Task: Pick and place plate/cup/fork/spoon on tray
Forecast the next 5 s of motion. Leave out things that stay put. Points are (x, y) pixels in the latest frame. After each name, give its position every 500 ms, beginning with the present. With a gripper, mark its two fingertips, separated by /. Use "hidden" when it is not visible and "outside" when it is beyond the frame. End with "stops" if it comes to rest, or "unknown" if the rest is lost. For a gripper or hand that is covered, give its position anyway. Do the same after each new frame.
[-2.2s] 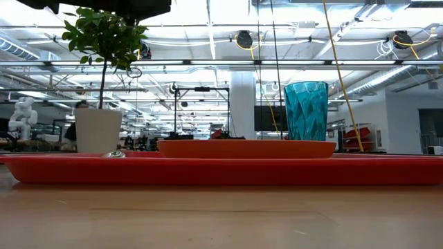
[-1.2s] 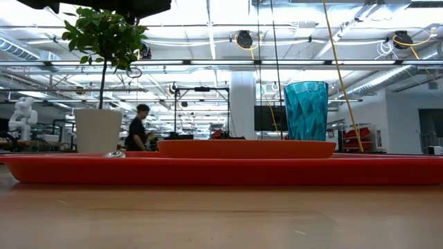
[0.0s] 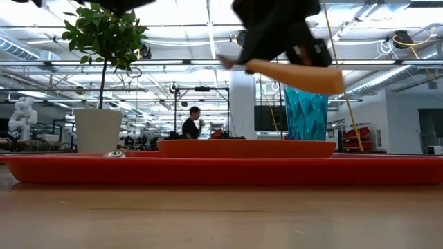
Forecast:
fork with orange handle: (289, 75) (188, 59) (128, 59) (132, 89) (128, 100) (124, 111) (122, 123) (125, 138) (128, 153) (129, 159) (129, 159)
robot's left gripper: outside outside outside outside outside outside outside outside outside (140, 25)/(143, 19) (144, 66)/(146, 59)
robot's right gripper: (243, 64)/(244, 65) (174, 51)/(175, 52) (128, 42)/(129, 44) (125, 75)/(127, 77) (135, 103)/(136, 104) (126, 110)/(127, 112) (124, 109)/(129, 115) (117, 98)/(122, 105) (144, 62)/(146, 62) outside outside

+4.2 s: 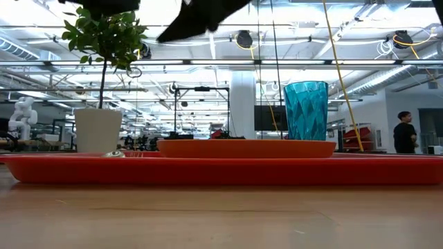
fork with orange handle: (129, 159) (129, 159) (129, 159) (129, 159) (129, 159) (129, 159) (130, 159) (131, 159) (134, 159) (138, 159) (138, 159)
metal spoon: (111, 157) (111, 157) (111, 157) (111, 157) (111, 157) (111, 157) (112, 157) (113, 157) (116, 157) (121, 157) (121, 157)
red tray: (224, 169) (224, 169) (224, 169) (224, 169) (224, 169) (224, 169) (224, 169) (224, 169) (228, 169) (235, 169) (235, 169)
orange plate: (246, 151) (246, 151) (246, 151) (246, 151) (246, 151) (246, 151) (246, 151) (246, 151) (251, 151) (258, 151) (258, 151)
robot's left gripper: (140, 7)/(141, 1) (148, 39)/(151, 34) (118, 91)/(122, 84) (110, 130)/(115, 126) (103, 132)/(104, 126) (111, 143)/(109, 142) (112, 160)/(112, 160) (125, 153)/(125, 153) (123, 172)/(123, 172) (126, 170)/(126, 170) (130, 157)/(130, 157)
robot's right gripper: (156, 44)/(157, 44) outside outside outside outside outside outside stops

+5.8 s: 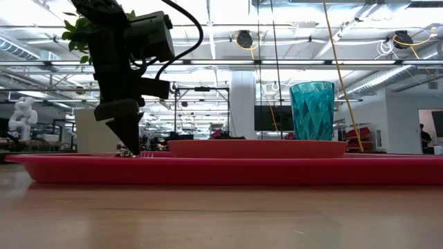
robot's left gripper: (138, 154)/(138, 154) (145, 153)/(145, 153) (142, 154)/(142, 154) (128, 156)/(128, 156) (138, 154)/(138, 154) (146, 153)/(146, 153) (142, 152)/(142, 152) (135, 153)/(135, 153) (141, 153)/(141, 153) (157, 149)/(157, 149) (159, 117)/(159, 117)

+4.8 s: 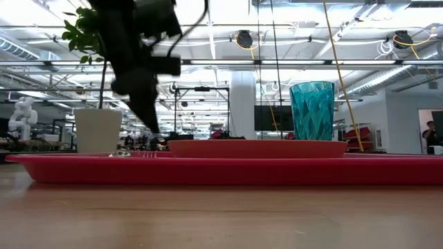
fork with orange handle: (142, 159) (142, 159) (142, 159) (145, 159) (151, 159) stops
robot's left gripper: (157, 135)/(157, 135) (158, 117)/(158, 117) (154, 157)/(154, 157) (151, 157)/(150, 157) (138, 163)/(137, 163) (152, 118)/(152, 117) (117, 147)/(117, 147) (106, 163)/(106, 163) (87, 165)/(87, 165) (86, 163)/(85, 164) (106, 162)/(105, 163)

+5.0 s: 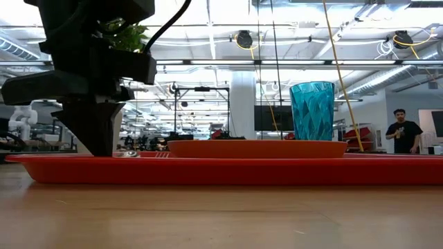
robot's left gripper: (106, 162)/(105, 163) (98, 163)/(96, 163) (101, 153)/(97, 155) (145, 142)/(140, 145) (170, 139)/(169, 143) (183, 136)/(184, 140) (178, 147)/(178, 152) (174, 150)/(173, 155) (167, 151)/(165, 157) (167, 121)/(167, 125) (115, 126)/(112, 129)

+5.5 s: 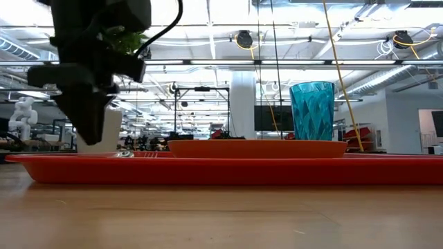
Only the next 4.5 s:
fork with orange handle: (142, 159) (149, 159) (156, 158) (156, 158) (153, 159) stops
metal spoon: (119, 157) (127, 157) (135, 156) (134, 156) (132, 157) stops
red tray: (235, 169) (243, 168) (249, 168) (248, 168) (246, 168) stops
teal faceted cup: (313, 119) (318, 119) (322, 119) stops
robot's left gripper: (99, 142)/(93, 144) (95, 152)/(89, 155) (117, 145)/(113, 148) (105, 157)/(100, 161) (89, 162)/(83, 166) (94, 158)/(91, 162) (99, 156)/(98, 160) (121, 128)/(119, 131) (123, 135)/(123, 135) (130, 144)/(130, 144)

